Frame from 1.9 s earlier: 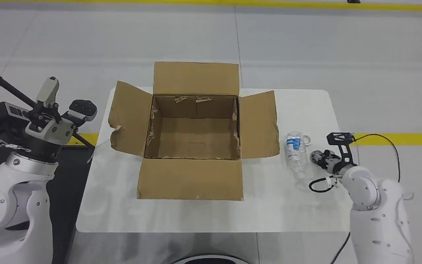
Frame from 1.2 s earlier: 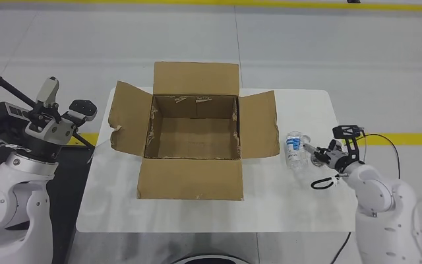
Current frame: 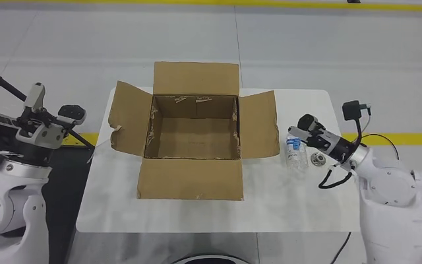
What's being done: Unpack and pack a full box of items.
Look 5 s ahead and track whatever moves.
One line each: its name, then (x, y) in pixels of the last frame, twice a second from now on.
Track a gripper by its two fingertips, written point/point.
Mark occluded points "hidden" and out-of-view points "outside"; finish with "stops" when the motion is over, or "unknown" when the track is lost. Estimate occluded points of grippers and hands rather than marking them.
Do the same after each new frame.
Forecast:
robot's left gripper: (78, 109)/(35, 85) (73, 112)/(27, 88) stops
robot's right gripper: (289, 130)/(301, 119) (268, 124)/(280, 126) (251, 129)/(266, 130) (244, 130)/(262, 130) (276, 132)/(302, 134) (288, 142)/(320, 147) (305, 143)/(338, 154) (313, 151)/(332, 157) (312, 152)/(329, 157) (315, 153)/(325, 157) (316, 152)/(326, 155)

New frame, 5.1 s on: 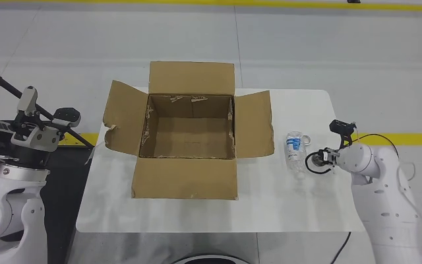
round metal flange: (318, 159) (317, 159) (318, 156) (306, 129) (261, 104) (215, 107) (198, 120) (193, 132) stops
robot's left gripper: (73, 112)/(27, 88) (73, 112)/(27, 88) (73, 112)/(27, 88) (73, 112)/(27, 88) (71, 114)/(23, 92) (69, 117)/(20, 96) stops
robot's right gripper: (315, 152)/(328, 156) (312, 154)/(326, 159) (314, 156)/(321, 158) (311, 126)/(319, 127) (255, 102)/(263, 100) (206, 105)/(213, 102) (191, 124)/(197, 120) (188, 131)/(194, 127) (187, 134)/(197, 128) (179, 131)/(193, 121) (163, 125)/(177, 113)

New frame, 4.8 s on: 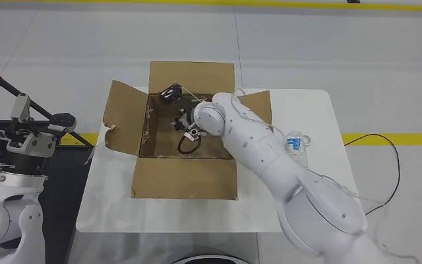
clear plastic bottle with blue label: (296, 154) (296, 154) (296, 154) (296, 154) (296, 154) (296, 154) (296, 153) (298, 152) (305, 145) (279, 108) (222, 102)
robot's right gripper: (169, 127)/(182, 116) (166, 131)/(181, 116) (240, 110)/(269, 98) (299, 132)/(335, 132) (298, 134)/(335, 138) (289, 145)/(326, 145) (282, 152)/(316, 151) (284, 155)/(307, 154) (292, 144)/(314, 143) (270, 110)/(297, 99) (201, 100)/(224, 81)

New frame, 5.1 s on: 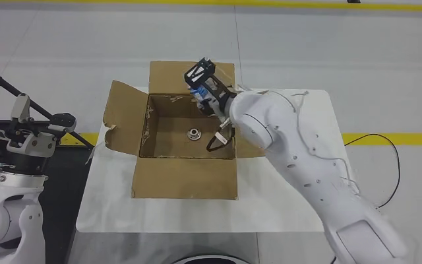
clear plastic bottle with blue label: (209, 102) (203, 121) (206, 129) (205, 132) (204, 131) stops
robot's right gripper: (195, 104)/(216, 85) (193, 127)/(209, 111) (198, 138)/(213, 123) (198, 140)/(213, 126) (190, 138)/(215, 113) (193, 128)/(220, 101) (258, 109)/(302, 97) (302, 120)/(340, 127) (306, 135)/(325, 139) (305, 136)/(319, 139) (303, 138)/(315, 141)

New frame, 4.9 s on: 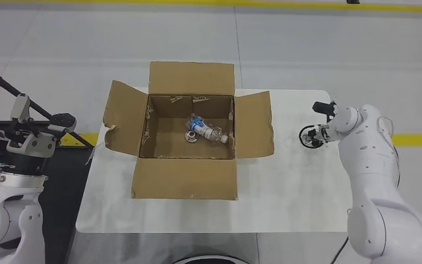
white tape roll: (305, 139) (307, 133) (293, 108) (238, 105) hidden hidden hidden hidden hidden (193, 146) (193, 146)
robot's left gripper: (69, 117)/(20, 96) (69, 117)/(20, 96) (69, 117)/(20, 96) (69, 117)/(20, 96) (69, 117)/(20, 96) (61, 115)/(11, 92) (61, 118)/(16, 93) (81, 127)/(52, 101) (106, 124)/(88, 99) (124, 124)/(114, 102) (147, 132)/(148, 114)
robot's right gripper: (303, 138)/(316, 140) (310, 136)/(310, 136) (302, 106)/(302, 106) (243, 97)/(244, 97) (194, 122)/(195, 122) (191, 135)/(191, 134) (189, 146)/(196, 139) (173, 144)/(195, 122) (175, 131)/(210, 104) (180, 124)/(217, 100) (235, 111)/(264, 97)

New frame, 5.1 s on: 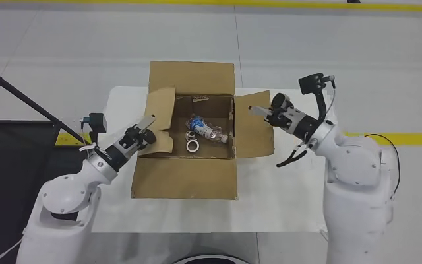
cardboard box: (195, 130) (195, 130) (195, 130) (189, 130) (188, 130) (188, 130) (188, 130) (188, 129) (188, 129) (188, 127) (189, 119)
robot's left gripper: (149, 134)/(152, 115) (156, 136)/(161, 117) (156, 137)/(162, 118) (154, 134)/(157, 115) (121, 126)/(108, 103) (122, 170)/(123, 154) (137, 185)/(141, 173) (141, 182)/(140, 171) (141, 182)/(140, 171) (142, 180)/(139, 169) (140, 168)/(124, 152)
robot's right gripper: (248, 108)/(275, 99) (275, 111)/(286, 116) (262, 121)/(269, 118) (225, 131)/(233, 118) (205, 133)/(219, 121) (203, 131)/(217, 112) (211, 109)/(225, 97) (218, 67)/(236, 64) (218, 68)/(236, 65) (218, 68)/(235, 65) (223, 69)/(240, 69)

